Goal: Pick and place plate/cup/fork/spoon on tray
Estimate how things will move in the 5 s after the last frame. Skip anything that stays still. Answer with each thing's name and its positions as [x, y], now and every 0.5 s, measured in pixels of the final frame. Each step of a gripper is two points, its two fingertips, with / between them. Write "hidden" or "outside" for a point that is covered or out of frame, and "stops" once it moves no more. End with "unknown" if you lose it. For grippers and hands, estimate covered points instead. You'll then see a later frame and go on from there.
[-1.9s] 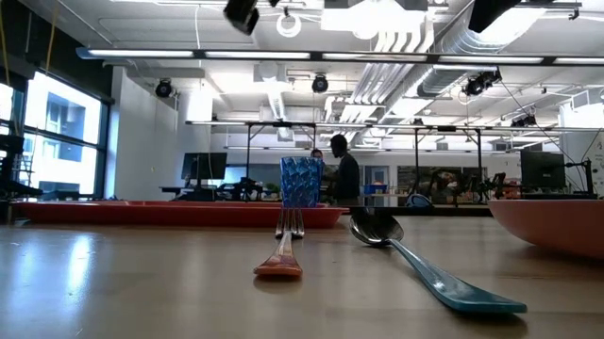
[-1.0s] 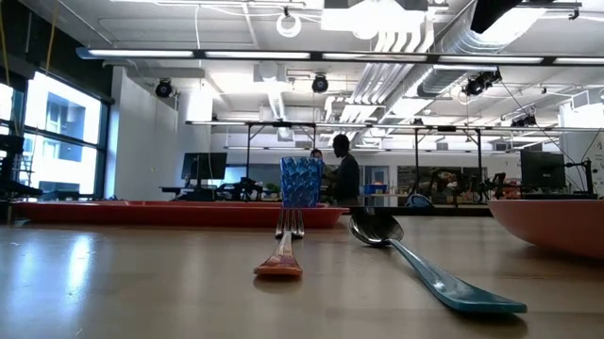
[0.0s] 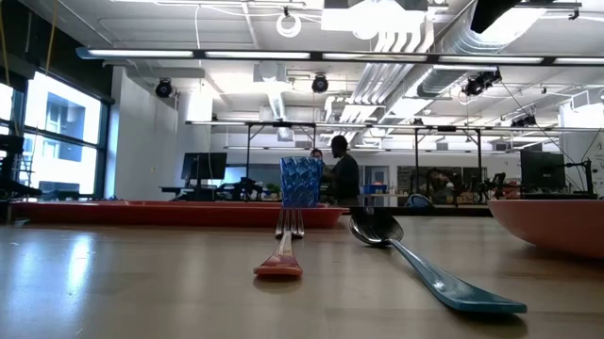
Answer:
fork with orange handle: [284, 246] [284, 246] [284, 246] [284, 246] [284, 246] [284, 246] [284, 246] [285, 246] [287, 246] [284, 238] [267, 197]
robot's left gripper: outside outside [366, 19]/[382, 4] [351, 83]/[371, 72] [316, 116]/[339, 109] [281, 165]/[307, 163] [271, 211]/[300, 212] [270, 213]/[299, 214] [281, 243]/[310, 244] [289, 247]/[297, 248] [286, 216]/[287, 216]

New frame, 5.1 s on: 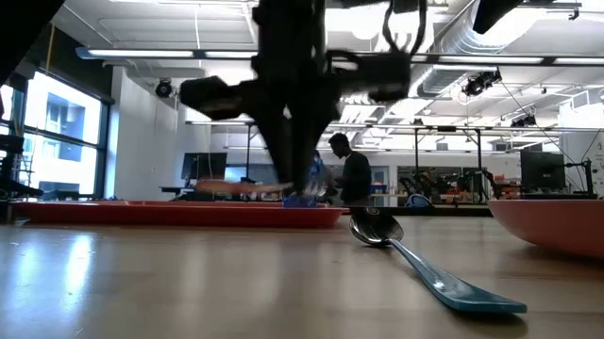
fork with orange handle: [263, 188] [257, 98] [215, 88] [170, 109] [145, 142] [129, 169] [115, 190] [109, 191] [102, 201] stops
robot's left gripper: [290, 194]/[290, 194] [282, 110]/[282, 110] [229, 94]/[229, 94] [183, 115]/[183, 115] [158, 147]/[158, 147] [141, 176]/[141, 176] [131, 192]/[131, 192] [122, 192]/[122, 192] [112, 205]/[113, 205] [108, 210]/[109, 210] [111, 210]/[114, 211]
robot's right gripper: [477, 32]/[480, 35] [476, 32]/[480, 35] [479, 33]/[482, 35] [476, 33]/[479, 35] [461, 32]/[465, 35] [455, 34]/[460, 37] [453, 34]/[458, 36] [450, 33]/[456, 36] [446, 31]/[452, 34] stops

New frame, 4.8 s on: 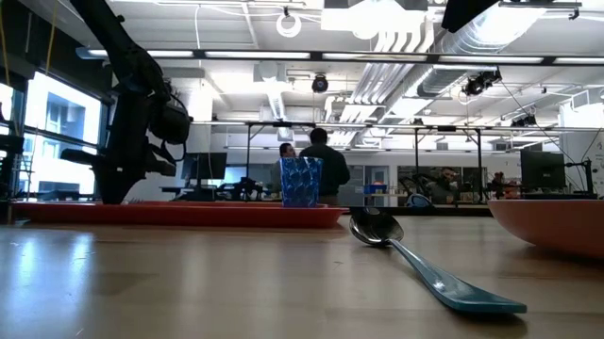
robot's left gripper: [111, 210]/[113, 210] [110, 210]/[114, 211] [115, 193]/[119, 193] [153, 153]/[156, 153] [196, 91]/[199, 88] [212, 36]/[213, 33] [218, 28]/[219, 24] [217, 37]/[218, 34] [214, 40]/[215, 38] stops
robot's right gripper: [445, 30]/[451, 33] [445, 30]/[451, 33] [445, 30]/[451, 33] [446, 30]/[453, 34] [421, 32]/[434, 40] [387, 73]/[404, 80] [345, 118]/[360, 126] [338, 163]/[353, 167] [332, 185]/[349, 189] [328, 212]/[345, 214] [332, 216]/[341, 217]

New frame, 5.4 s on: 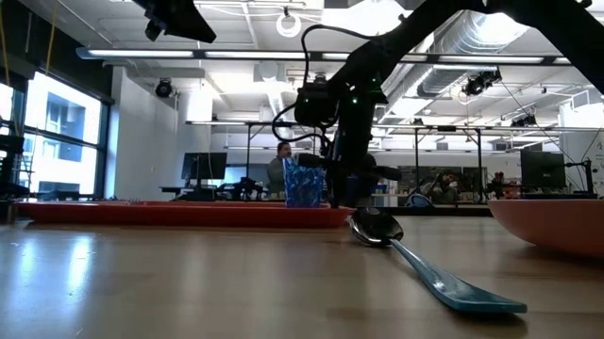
fork with orange handle: [104, 204] [115, 204] [127, 204] [139, 204] hidden hidden hidden hidden hidden hidden hidden
red tray: [185, 214] [200, 215] [216, 215] [232, 215] [248, 215] [266, 215] [283, 215] [285, 215] stops
blue textured cup: [304, 185] [313, 185] [322, 185] [330, 185] [340, 185] [351, 185] [361, 185] [363, 185] stops
robot's right gripper: [338, 217]/[345, 218] [352, 219]/[359, 219] [362, 218]/[369, 218] [375, 218]/[383, 217] [386, 217]/[393, 216] [407, 214]/[414, 212] [414, 212]/[421, 209] [414, 213]/[421, 210] [418, 210]/[430, 204] [419, 196]/[432, 191] [411, 168]/[425, 165]

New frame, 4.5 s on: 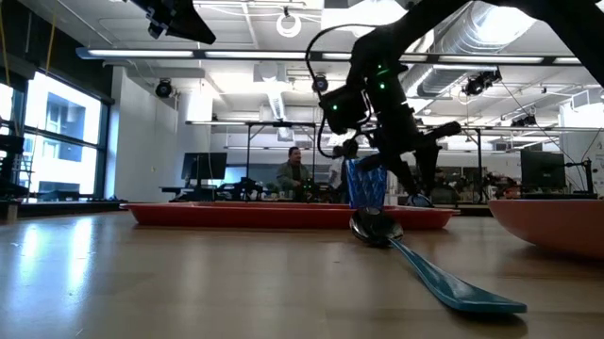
red tray: [290, 215] [290, 215] [290, 215] [290, 215] [290, 215] [290, 215] [296, 215] [310, 215] [320, 216] stops
blue textured cup: [367, 186] [367, 186] [367, 186] [367, 186] [367, 186] [367, 186] [371, 186] [380, 186] [387, 186] stops
robot's left gripper: [214, 42]/[215, 41] [214, 42]/[215, 41] [205, 55]/[206, 54] [185, 118]/[186, 118] [171, 159]/[174, 160] [158, 190]/[161, 191] [159, 203]/[162, 204] [175, 205]/[178, 205] [187, 204]/[190, 204] [176, 206]/[178, 206] [185, 165]/[187, 165]
robot's right gripper: [419, 196]/[432, 191] [411, 168]/[425, 165] [411, 130]/[427, 130] [417, 115]/[436, 116] [410, 69]/[425, 73] [417, 60]/[429, 64] [418, 63]/[429, 66] [418, 63]/[429, 67] [418, 63]/[429, 67] [418, 63]/[430, 67] [427, 49]/[438, 57]

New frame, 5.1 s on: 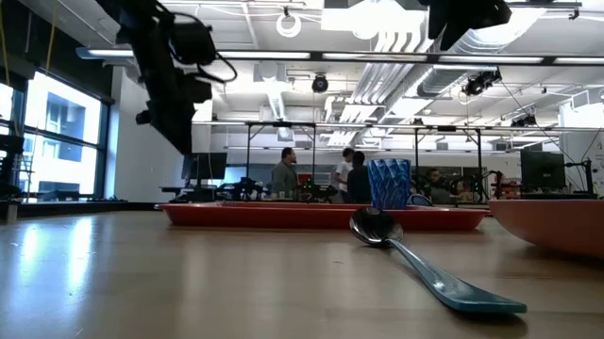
pink plate: [564, 226] [564, 226] [564, 226] [564, 226] [564, 226] [564, 226] [564, 227] [558, 231] [549, 212] [491, 184] [396, 163]
robot's left gripper: [187, 155]/[189, 154] [196, 123]/[197, 122] [204, 120]/[205, 119] [206, 116]/[208, 114] stops
robot's right gripper: [433, 42]/[443, 51] [449, 45]/[454, 55] [473, 60]/[463, 69] [485, 101]/[462, 107] [498, 151]/[470, 156] [508, 196]/[479, 199] [511, 219]/[483, 220] [500, 219]/[499, 219] [498, 190]/[498, 190] [454, 140]/[454, 140] [419, 116]/[419, 116]

